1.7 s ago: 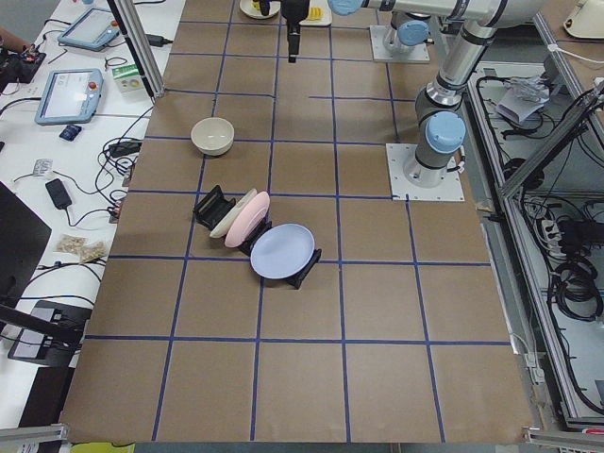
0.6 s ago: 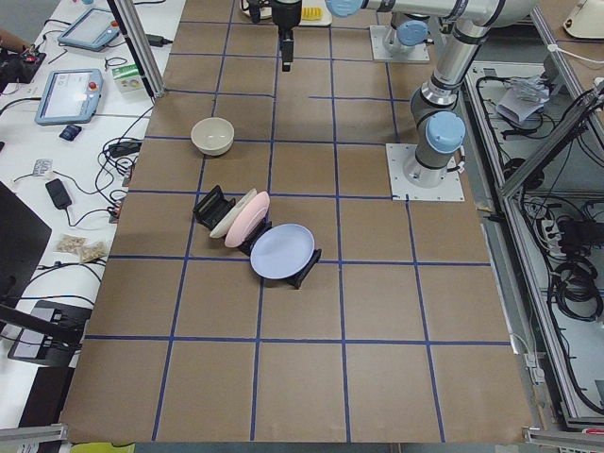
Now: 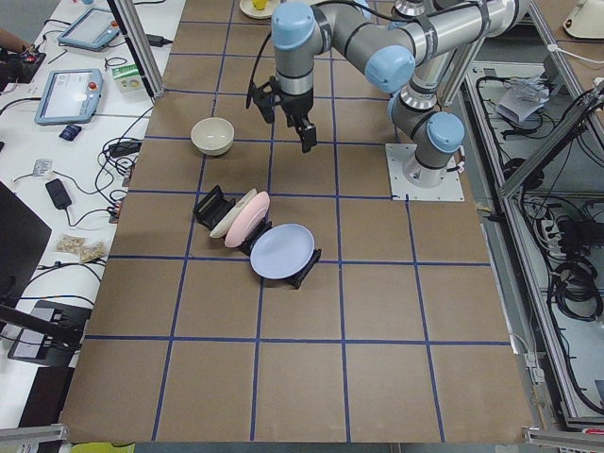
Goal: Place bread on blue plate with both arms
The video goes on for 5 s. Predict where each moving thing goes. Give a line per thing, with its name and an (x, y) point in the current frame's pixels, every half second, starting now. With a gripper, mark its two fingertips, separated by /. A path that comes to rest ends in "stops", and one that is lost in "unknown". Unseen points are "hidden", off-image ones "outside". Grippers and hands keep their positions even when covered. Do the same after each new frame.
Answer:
blue plate: (282, 251) (282, 251) (282, 251) (282, 251) (282, 251) (282, 251) (283, 251) (285, 250) (289, 230) (295, 186) (300, 143)
robot's left gripper: (307, 154)/(293, 131) (321, 222)/(302, 198) (317, 258)/(298, 235) (319, 276)/(301, 256) (319, 278)/(304, 262) (309, 273)/(303, 266) (300, 269)/(299, 268) (298, 267)/(298, 267) (313, 262)/(313, 262) (329, 222)/(329, 222) (314, 160)/(314, 160)
robot's right gripper: outside outside (301, 4)/outside (302, 11)/(303, 0) (303, 17)/(305, 7) (305, 21)/(307, 11) (307, 21)/(307, 16) (306, 12)/(306, 10) outside outside outside

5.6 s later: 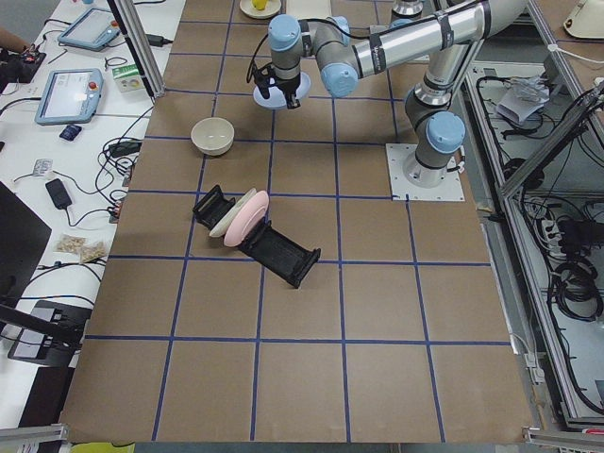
yellow ridged bread: hidden (295, 0) (291, 12) (287, 29) (286, 50) (284, 71) (286, 76) (289, 81) (291, 86) stops
robot's left gripper: (291, 108)/(291, 108) (289, 104)/(289, 104) (295, 103)/(295, 103) (302, 105)/(302, 105) (297, 109)/(291, 97) (289, 102)/(286, 82) (284, 82)/(286, 62) (289, 71)/(292, 52) stops
robot's right gripper: outside (294, 5)/(295, 3) (290, 18)/(291, 16) (286, 35)/(287, 34) (282, 53)/(282, 52) (285, 78)/(285, 76) (293, 91)/(293, 89) (292, 95)/(293, 89) (290, 94)/(291, 80) (283, 71)/(286, 58) (282, 29)/(284, 17)

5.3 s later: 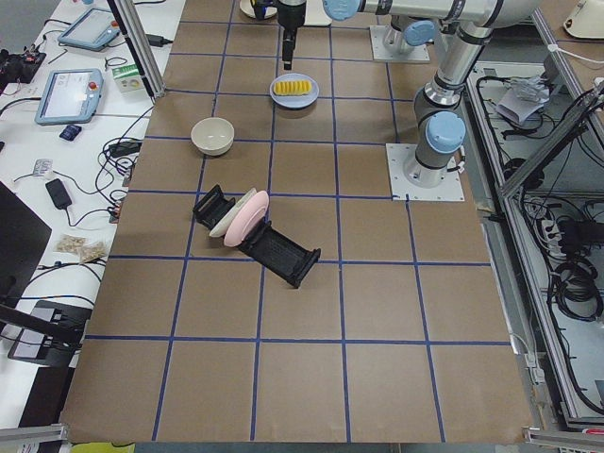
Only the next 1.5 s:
robot's right gripper: (290, 15)/(292, 3) (293, 5)/outside outside outside

